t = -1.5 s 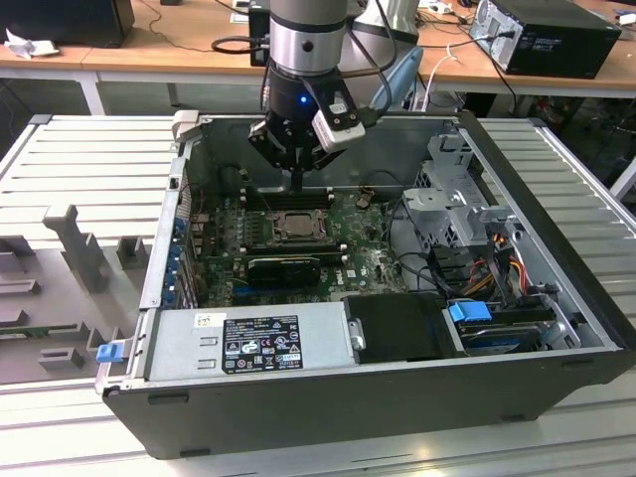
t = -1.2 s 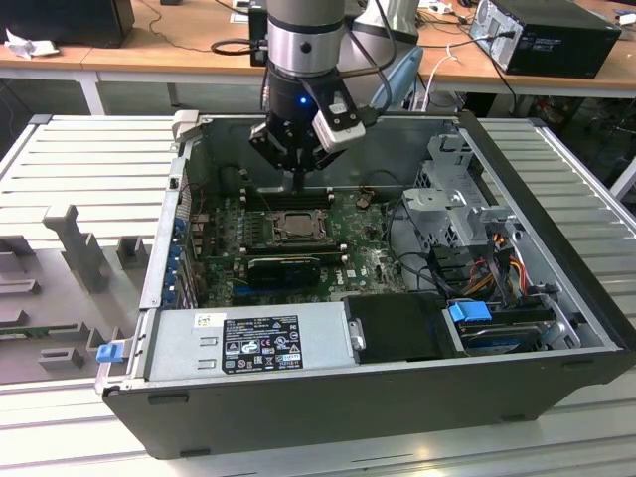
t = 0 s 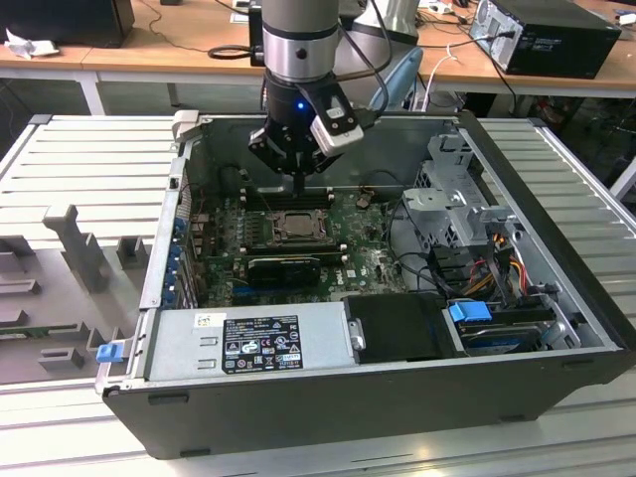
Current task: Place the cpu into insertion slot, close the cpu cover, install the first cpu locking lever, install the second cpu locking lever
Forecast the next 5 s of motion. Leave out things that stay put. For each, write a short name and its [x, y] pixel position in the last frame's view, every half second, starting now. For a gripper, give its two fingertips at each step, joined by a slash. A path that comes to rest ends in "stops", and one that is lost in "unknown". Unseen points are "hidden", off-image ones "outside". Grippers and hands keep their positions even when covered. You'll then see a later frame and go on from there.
gripper: [299, 195]/[298, 195] [295, 195]/[295, 195] [273, 199]/[273, 199] [261, 201]/[261, 201] [256, 202]/[256, 202] [252, 203]/[252, 203] [244, 204]/[244, 204] [241, 199]/[241, 199] [243, 196]/[242, 196] [244, 191]/[243, 191] [256, 190]/[256, 190]

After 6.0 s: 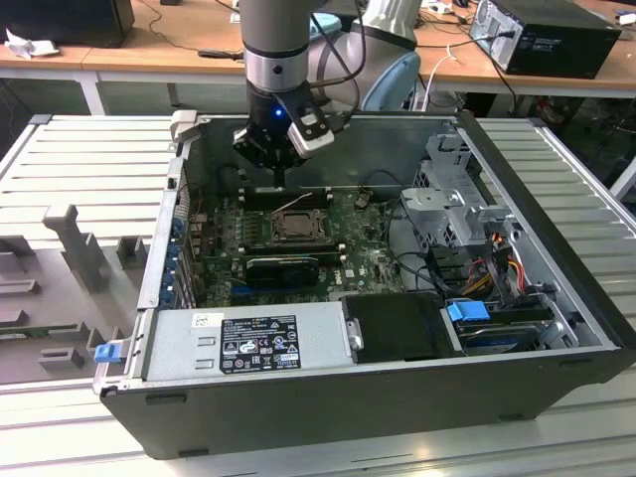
gripper: [280, 186]/[279, 186] [281, 185]/[281, 185] [288, 189]/[287, 189] [289, 195]/[289, 195] [289, 196]/[289, 196] [291, 196]/[291, 196] [297, 197]/[296, 197] [304, 198]/[304, 198] [305, 202]/[305, 202] stops

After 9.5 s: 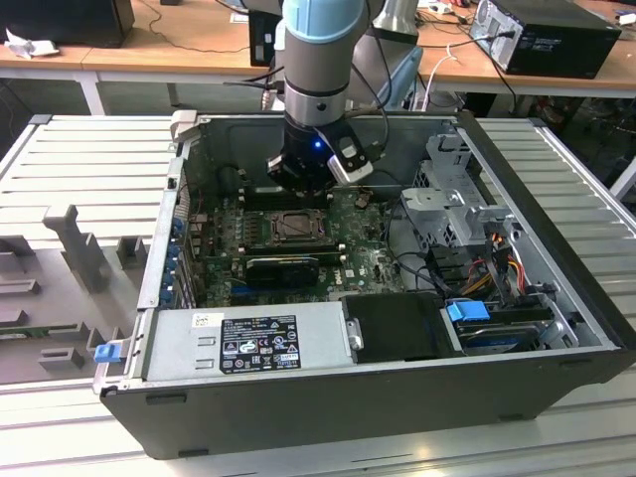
gripper: [308, 207]/[307, 207] [308, 204]/[308, 204] [308, 208]/[308, 208] [309, 206]/[308, 206] [309, 211]/[308, 211] [309, 212]/[309, 212] [310, 214]/[310, 214] [312, 225]/[311, 225] [312, 231]/[312, 231] [312, 235]/[312, 235] [309, 230]/[308, 230]

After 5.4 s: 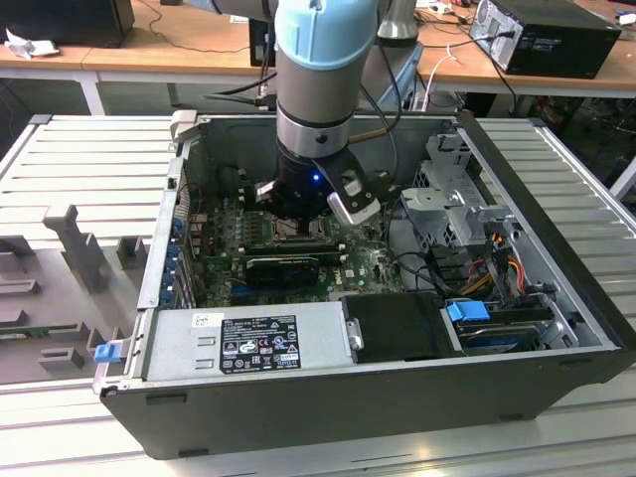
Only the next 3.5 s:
gripper: [302, 232]/[301, 232] [293, 233]/[292, 233] [287, 238]/[287, 238] [281, 239]/[281, 239] stops

